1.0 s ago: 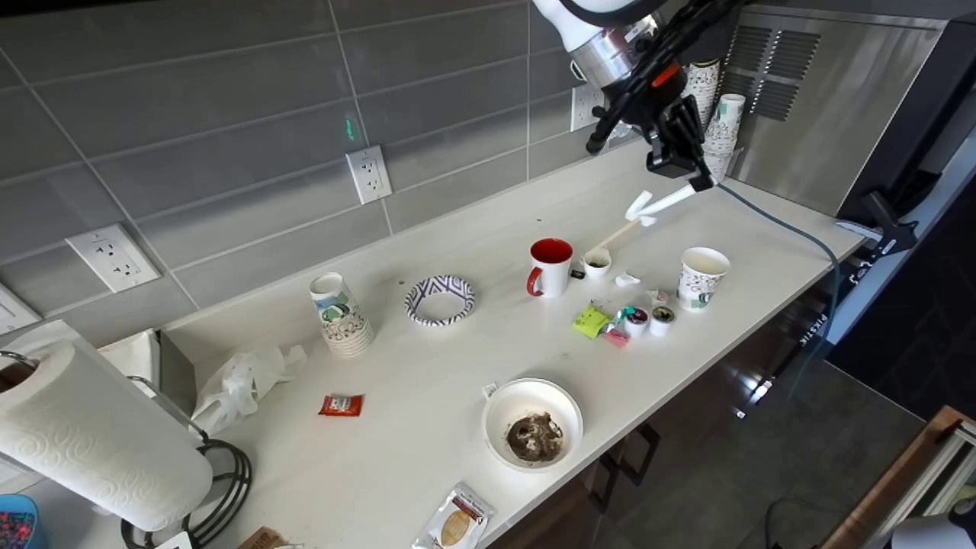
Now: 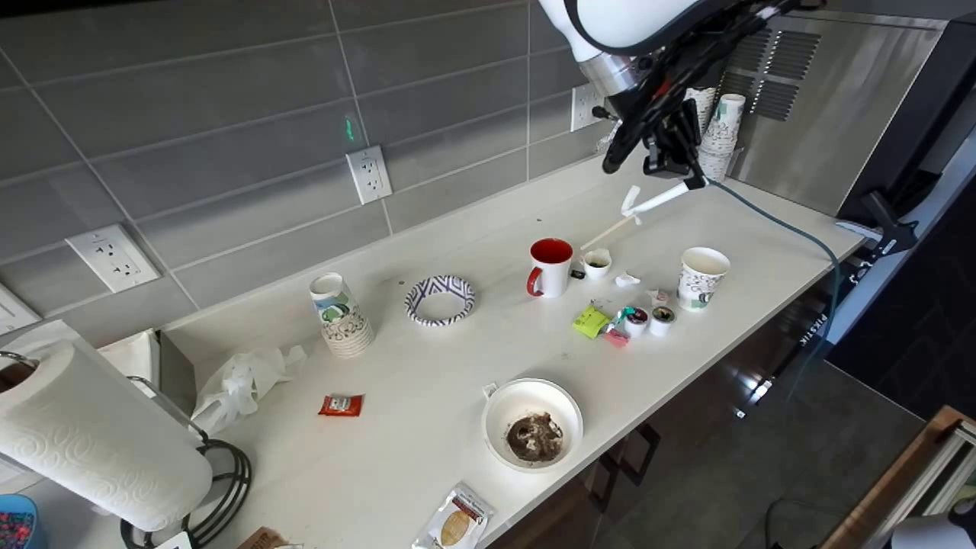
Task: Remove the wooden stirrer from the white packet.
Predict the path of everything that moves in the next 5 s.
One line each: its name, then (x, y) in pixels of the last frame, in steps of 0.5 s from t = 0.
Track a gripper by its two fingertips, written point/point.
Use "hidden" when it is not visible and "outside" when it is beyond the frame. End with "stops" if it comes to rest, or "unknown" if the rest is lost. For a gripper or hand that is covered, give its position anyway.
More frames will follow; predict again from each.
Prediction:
wooden stirrer: (607, 232) (613, 232) (607, 231) (594, 228) (575, 231) (581, 241) (597, 248) (593, 249) (605, 247) (615, 259) (610, 282)
white paper packet: (654, 200) (657, 203) (649, 203) (635, 201) (617, 205) (620, 213) (630, 216) (625, 212) (629, 204) stops
gripper: (699, 182)/(699, 182) (700, 189)/(700, 189) (698, 187)/(698, 187) (670, 188)/(670, 188) (644, 197)/(644, 197) (665, 201)/(665, 201) (669, 196)/(669, 196) (652, 195)/(652, 195) (666, 170)/(666, 171) (640, 169)/(640, 169) (667, 148)/(667, 149)

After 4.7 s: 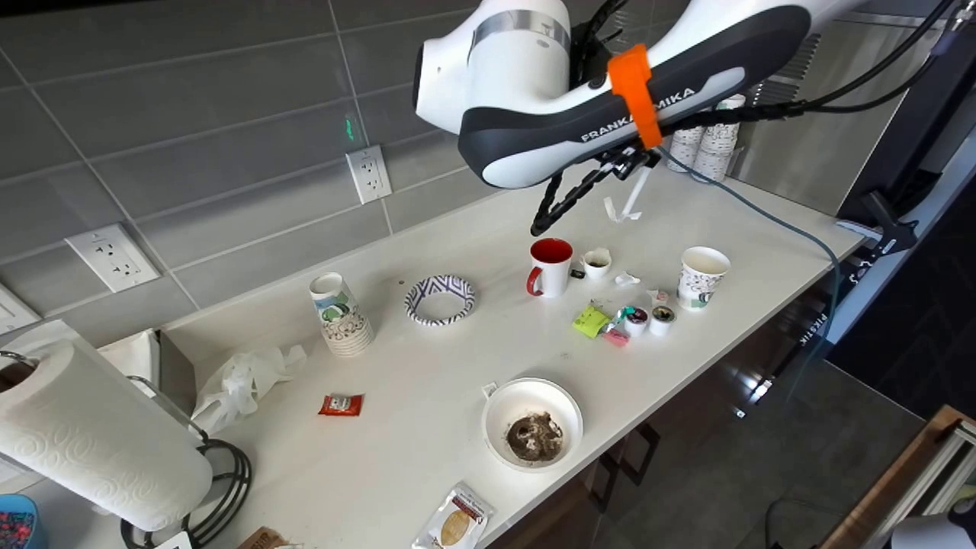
wooden stirrer: (613, 270) (608, 292) (603, 314) stops
white paper packet: (628, 198) (626, 200) (624, 201) (597, 219) (570, 240) (569, 264) (592, 281) (592, 284) (585, 310) (578, 341) (580, 348)
gripper: (655, 157)/(656, 157) (661, 145)/(661, 145) (655, 151)/(655, 151) (646, 197)/(646, 197) (616, 218)/(616, 218) (621, 251)/(621, 251) (626, 276)/(626, 277) (614, 287)/(614, 287) (619, 295)/(619, 295) (610, 296)/(602, 312) (609, 284)/(593, 318)

